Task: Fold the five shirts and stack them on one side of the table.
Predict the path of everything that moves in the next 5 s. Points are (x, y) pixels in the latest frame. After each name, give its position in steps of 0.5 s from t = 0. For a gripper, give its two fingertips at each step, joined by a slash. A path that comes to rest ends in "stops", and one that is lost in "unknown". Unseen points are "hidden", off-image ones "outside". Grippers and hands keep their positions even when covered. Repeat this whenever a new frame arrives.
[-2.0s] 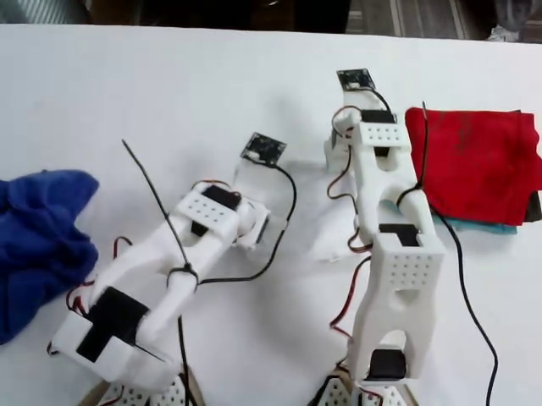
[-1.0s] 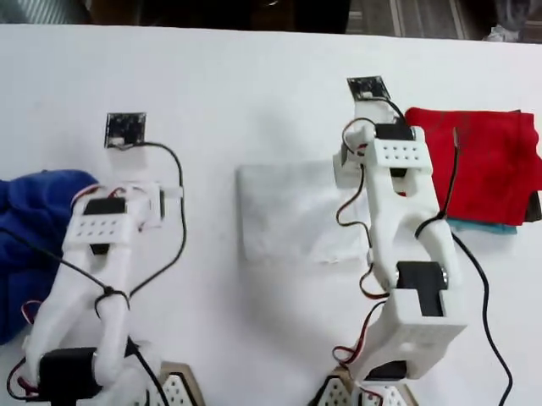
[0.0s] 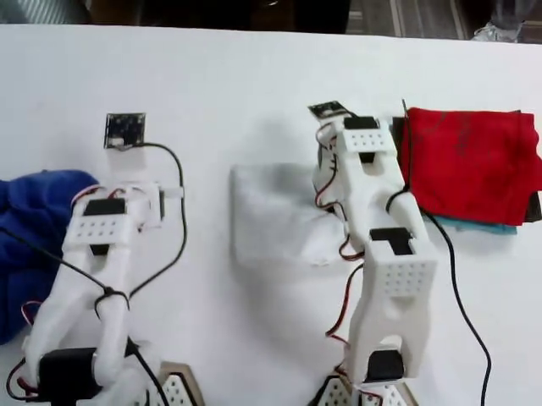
folded white shirt: (294, 214) (308, 189) (373, 150) (407, 148) (441, 146) (465, 147) (471, 149) stops
left gripper: (139, 227)/(148, 227) (141, 234)/(150, 234) (142, 238)/(152, 238) (143, 238)/(152, 238) (143, 239)/(152, 239) (143, 240)/(152, 240) (143, 241)/(152, 241) (143, 241)/(152, 241) (143, 241)/(152, 241) (118, 244)/(128, 243) (77, 249)/(87, 246)
right gripper: (337, 204)/(329, 207) (349, 167)/(342, 170) (384, 137)/(378, 140) (431, 144)/(424, 145) (477, 151)/(471, 151) (510, 155)/(502, 154) (526, 151)/(510, 149) (440, 134)/(426, 133) (429, 157)/(418, 157) (400, 176)/(391, 177) (360, 192)/(351, 194)

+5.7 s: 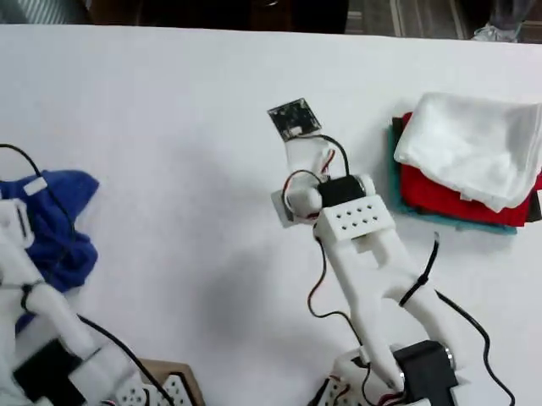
dark blue shirt: (32, 247) (35, 247) (36, 247) (37, 246) (41, 243) (139, 212) (166, 210) stops
left gripper: (19, 255)/(30, 250) (21, 235)/(36, 229) (38, 229)/(51, 224) (62, 222)/(70, 220) (85, 191)/(92, 189) (210, 174)/(219, 177) (143, 152)/(174, 157) (75, 186)/(99, 187) outside outside outside
right gripper: (304, 215)/(296, 218) (304, 215)/(296, 218) (304, 215)/(296, 218) (308, 214)/(300, 217) (320, 211)/(311, 214) (342, 205)/(334, 206) (340, 202)/(331, 204) (289, 213)/(278, 217) (250, 218)/(240, 224) (217, 222)/(208, 228) (184, 225)/(175, 233)

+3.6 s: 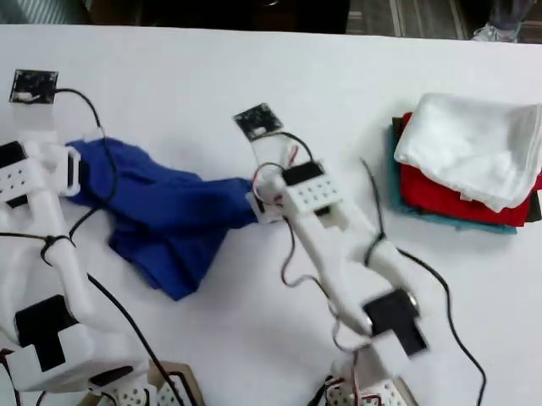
dark blue shirt: (166, 211) (167, 211) (168, 211) (170, 208) (209, 182) (234, 169) (237, 170) (240, 171) (240, 173) (225, 178) (190, 195)
left gripper: (64, 196)/(85, 195) outside outside outside outside outside (113, 201)/(140, 203) (174, 203)/(200, 208) (192, 207)/(206, 211) (136, 201)/(143, 204) (54, 230)/(60, 232)
right gripper: (277, 216)/(266, 221) (244, 219)/(234, 225) (210, 222)/(201, 229) (191, 217)/(184, 224) (263, 167)/(256, 171) (302, 142)/(294, 145) (306, 139)/(295, 141) (342, 121)/(332, 121) (357, 114)/(349, 114) (333, 114)/(324, 115) (266, 137)/(255, 141)

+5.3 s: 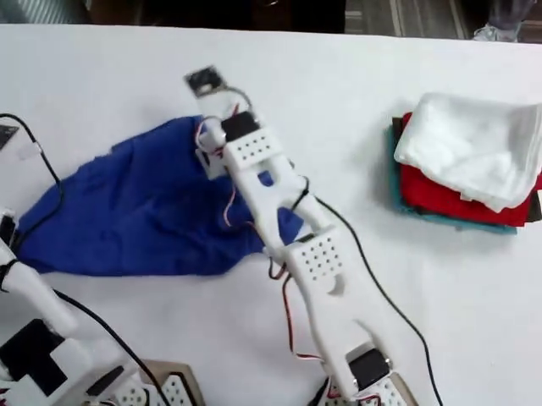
dark blue shirt: (163, 210) (177, 205) (192, 209) (205, 227) (218, 245) (224, 252) (224, 253) (227, 245) (236, 236) (247, 243) (253, 250)
left gripper: (14, 252)/(19, 253) (45, 227)/(51, 228) (60, 221)/(68, 223) (48, 244)/(64, 247) (37, 268)/(59, 271) (34, 270)/(63, 274) (36, 262)/(70, 266) (42, 253)/(75, 258) (69, 228)/(100, 233) (103, 219)/(134, 226) (122, 235)/(154, 244)
right gripper: (223, 171)/(213, 176) (253, 157)/(245, 160) (281, 152)/(272, 155) (304, 162)/(290, 167) (327, 172)/(308, 178) (282, 175)/(266, 181) (231, 177)/(222, 182) (257, 157)/(251, 160) (307, 137)/(300, 140) (350, 175)/(343, 177) (375, 201)/(368, 203)

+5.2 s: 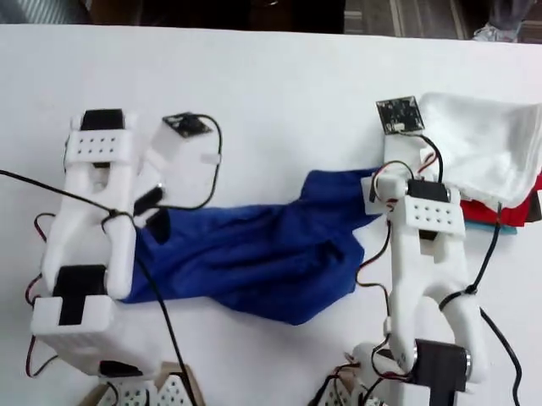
dark blue shirt: (253, 251) (253, 252) (253, 252) (251, 248) (247, 245) (248, 248) (248, 248) (248, 245) (247, 239) (255, 228) (256, 225)
left gripper: (131, 238)/(163, 244) (137, 252)/(162, 257) (141, 259)/(162, 262) (150, 245)/(157, 244) (149, 237)/(155, 236) (145, 240)/(158, 240) (142, 244)/(158, 245) (148, 241)/(157, 240) (147, 221)/(155, 219) (166, 210)/(173, 208) (170, 211)/(180, 210)
right gripper: (374, 204)/(368, 206) (369, 205)/(363, 206) (368, 205)/(361, 206) (367, 205)/(360, 207) (367, 206)/(360, 207) (367, 206)/(360, 207) (367, 206)/(360, 207) (367, 204)/(360, 206) (367, 201)/(361, 203) (361, 179)/(354, 181) (359, 174)/(352, 175)

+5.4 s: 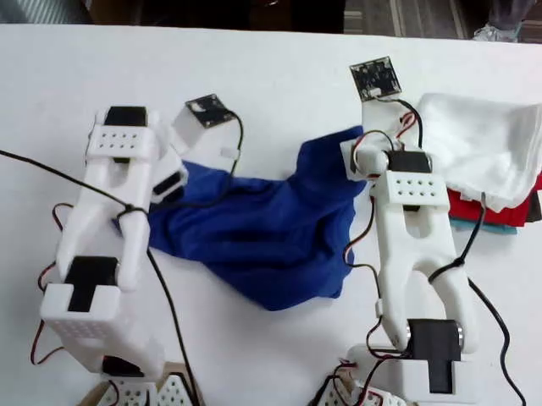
left gripper: (169, 206)/(178, 204) (170, 212)/(181, 213) (169, 220)/(176, 218) (162, 220)/(176, 221) (156, 219)/(175, 223) (153, 218)/(169, 217) (152, 203)/(163, 201) (156, 207)/(164, 205) (157, 203)/(163, 201) (155, 193)/(162, 191) (154, 184)/(160, 181)

